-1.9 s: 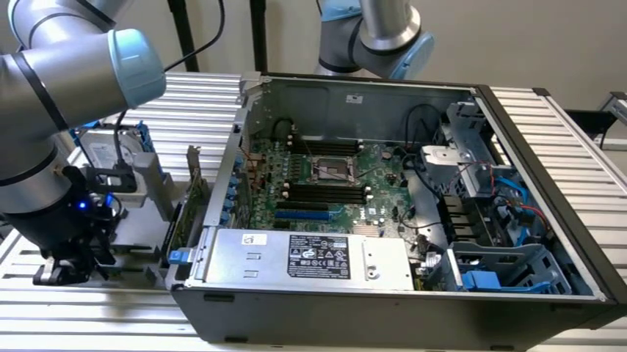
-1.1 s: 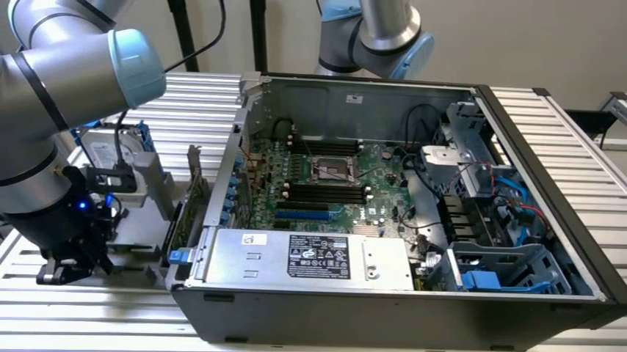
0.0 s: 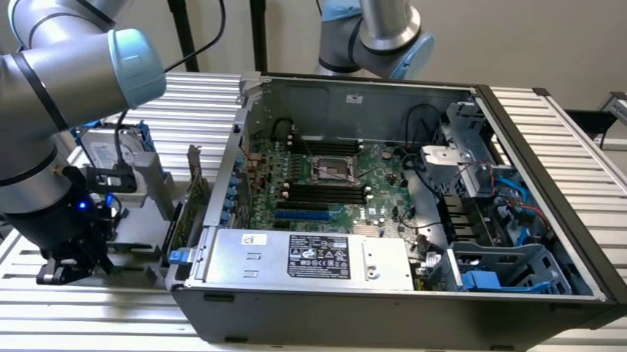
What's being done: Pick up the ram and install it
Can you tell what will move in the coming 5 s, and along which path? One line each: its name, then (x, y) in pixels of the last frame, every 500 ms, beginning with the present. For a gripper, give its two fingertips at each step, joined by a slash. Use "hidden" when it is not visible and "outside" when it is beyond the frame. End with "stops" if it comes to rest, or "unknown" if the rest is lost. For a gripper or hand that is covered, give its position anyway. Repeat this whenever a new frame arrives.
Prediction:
green RAM stick: (103, 270) (98, 266) (90, 259) (81, 250) (74, 242) (73, 233) (75, 223) (80, 212) (83, 200) (86, 187) (101, 178)
gripper: (105, 270)/(103, 273) (102, 268)/(101, 270) (96, 261)/(95, 263) (89, 253)/(88, 255) (83, 244)/(82, 246) (80, 234)/(79, 237) (83, 224)/(81, 226) (86, 212)/(84, 215) (90, 200)/(88, 202) (96, 186)/(94, 189) (110, 177)/(108, 179)

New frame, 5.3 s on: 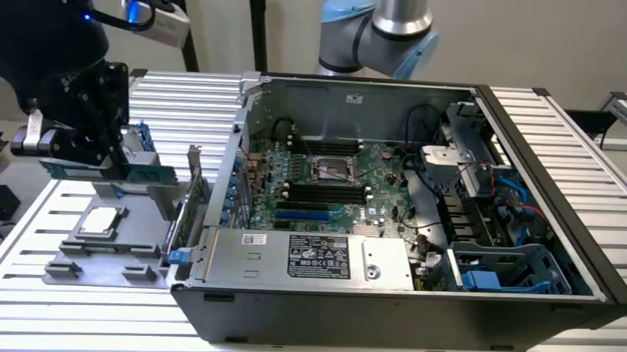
green RAM stick: (110, 172) (130, 165) (151, 160) (175, 158) (198, 158) (222, 157) (242, 154) (258, 148) (273, 141) (289, 135) (297, 129)
gripper: (121, 171)/(119, 174) (140, 162)/(138, 165) (162, 158)/(161, 161) (186, 157)/(185, 160) (209, 157)/(208, 160) (232, 156)/(231, 159) (254, 154)/(254, 157) (272, 149)/(271, 151) (286, 142)/(286, 145) (297, 135)/(296, 137) (304, 129)/(304, 131)

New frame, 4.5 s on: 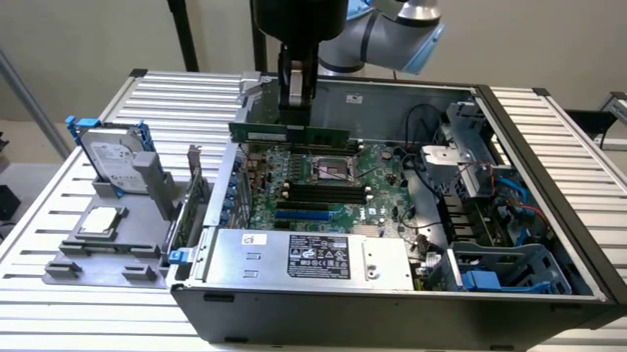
green RAM stick: (289, 135) (297, 129) (305, 124) (312, 120) (320, 119) (331, 120) (338, 121) (344, 122) stops
gripper: (297, 135)/(296, 137) (304, 129)/(304, 131) (311, 123)/(311, 125) (317, 120)/(317, 122) (325, 119)/(325, 121) (334, 120)/(334, 121) (348, 122)/(348, 123) stops

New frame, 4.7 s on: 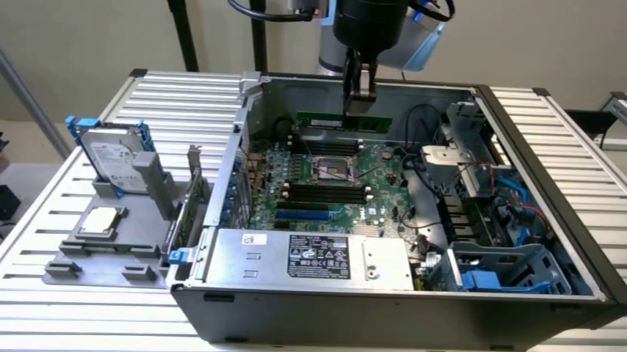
green RAM stick: (344, 123) (342, 129) (339, 136) (337, 142) (336, 148) (335, 153) (335, 157) (336, 161) (335, 166) (335, 170) (334, 174)
gripper: (348, 123)/(348, 124) (344, 128)/(344, 130) (342, 134)/(342, 136) (341, 142)/(341, 144) (340, 148)/(340, 149) (339, 152)/(340, 154) (340, 157)/(340, 159) (340, 161)/(340, 163) (339, 166)/(339, 167) (338, 170)/(339, 172) (338, 174)/(338, 176)

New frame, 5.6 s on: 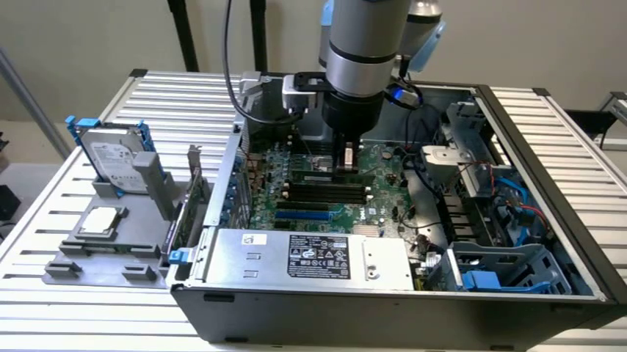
green RAM stick: (333, 179) (332, 182) (331, 186) (329, 190) stops
gripper: (337, 178)/(337, 180) (336, 182)/(336, 184) (336, 186)/(336, 188) (334, 189)/(334, 191) stops

